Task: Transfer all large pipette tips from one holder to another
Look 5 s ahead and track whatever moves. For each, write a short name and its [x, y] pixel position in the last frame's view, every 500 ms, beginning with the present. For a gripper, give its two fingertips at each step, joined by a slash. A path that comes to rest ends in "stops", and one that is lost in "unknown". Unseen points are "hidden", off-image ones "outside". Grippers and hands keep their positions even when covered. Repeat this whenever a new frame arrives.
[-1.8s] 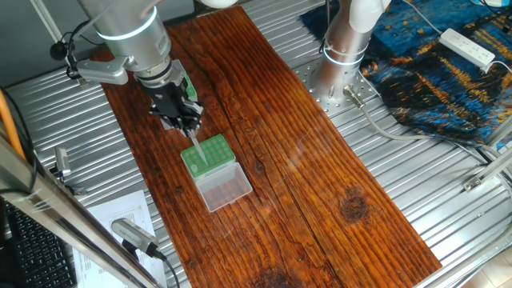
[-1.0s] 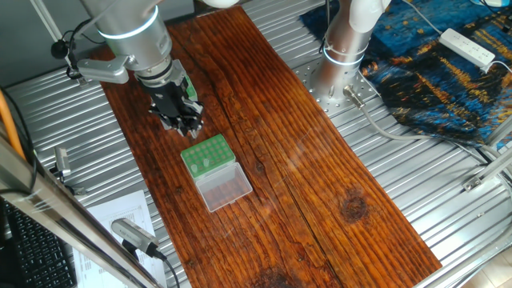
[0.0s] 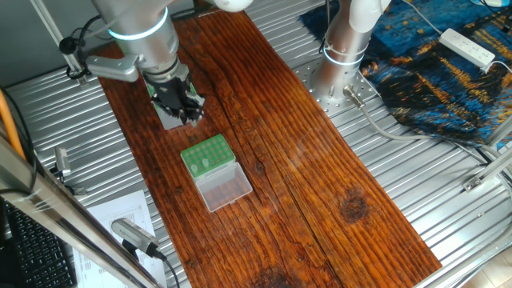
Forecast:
gripper: [194, 120]/[186, 119] [196, 106]/[189, 106] [201, 97]/[194, 95] [205, 92]/[199, 89] [204, 92]/[199, 89] [204, 93]/[200, 89] [204, 92]/[201, 88] [201, 89]/[197, 85] [195, 83]/[191, 79] [189, 80]/[186, 76] [187, 80]/[187, 80]

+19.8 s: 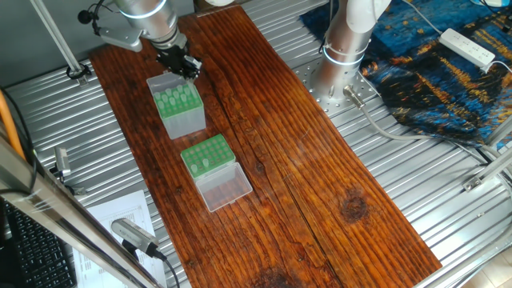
large clear pipette tip: [193, 88] [193, 88] [194, 86] [193, 84] [192, 82] [192, 85] [195, 89] [198, 96] [201, 100] [200, 98] [197, 96]
gripper: [191, 80]/[188, 79] [190, 79]/[187, 78] [192, 76]/[189, 75] [189, 73]/[186, 72] [188, 70]/[184, 69] [187, 72]/[184, 71] [190, 76]/[187, 75] [195, 86]/[192, 84] stops

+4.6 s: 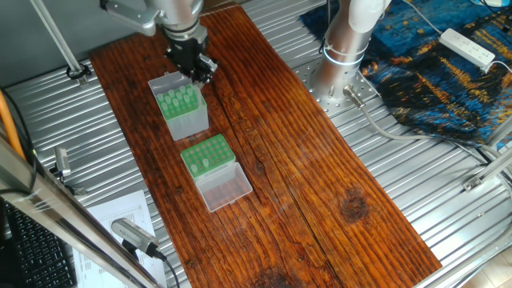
large clear pipette tip: [199, 98] [197, 95] [208, 104] [213, 115] [219, 127] [219, 132] [218, 137] [217, 140] stops
gripper: [198, 84]/[195, 83] [199, 84]/[196, 83] [212, 91]/[208, 90] [222, 103]/[219, 101] [222, 114]/[219, 112] [223, 118]/[220, 116] [220, 124]/[217, 122] [221, 126]/[217, 124] stops

